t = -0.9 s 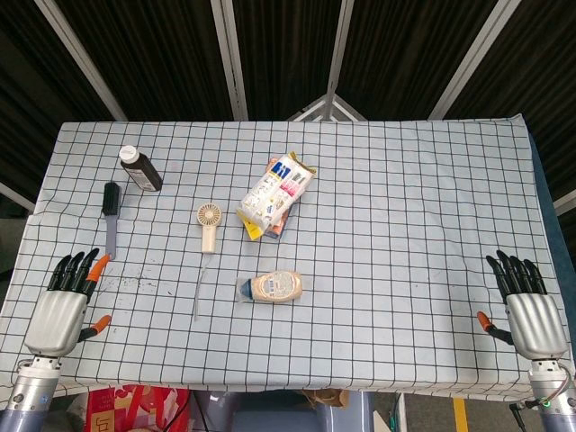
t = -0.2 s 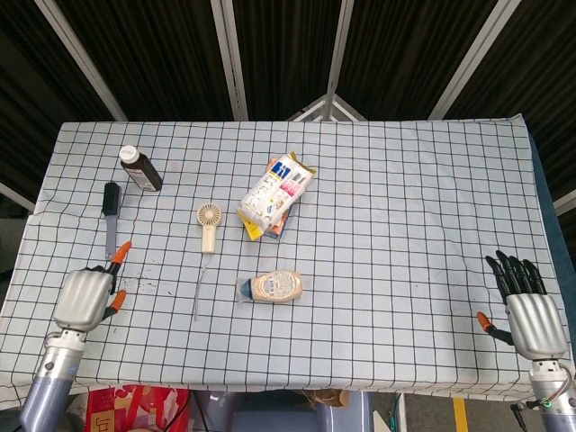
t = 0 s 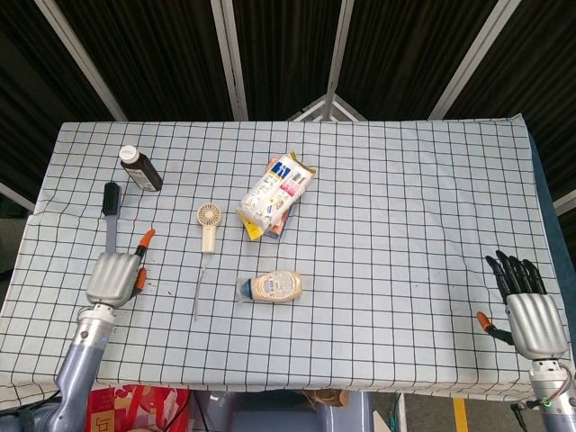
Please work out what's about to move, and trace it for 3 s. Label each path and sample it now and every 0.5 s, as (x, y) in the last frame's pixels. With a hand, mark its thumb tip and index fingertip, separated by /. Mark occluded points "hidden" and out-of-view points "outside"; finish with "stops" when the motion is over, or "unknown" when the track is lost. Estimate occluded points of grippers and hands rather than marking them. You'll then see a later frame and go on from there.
left robot hand: (144, 269)/(153, 230) (189, 260)/(199, 224) (195, 263)/(208, 227) (195, 265)/(207, 226) (196, 266)/(208, 226) (200, 259)/(208, 221) (176, 265)/(179, 206)

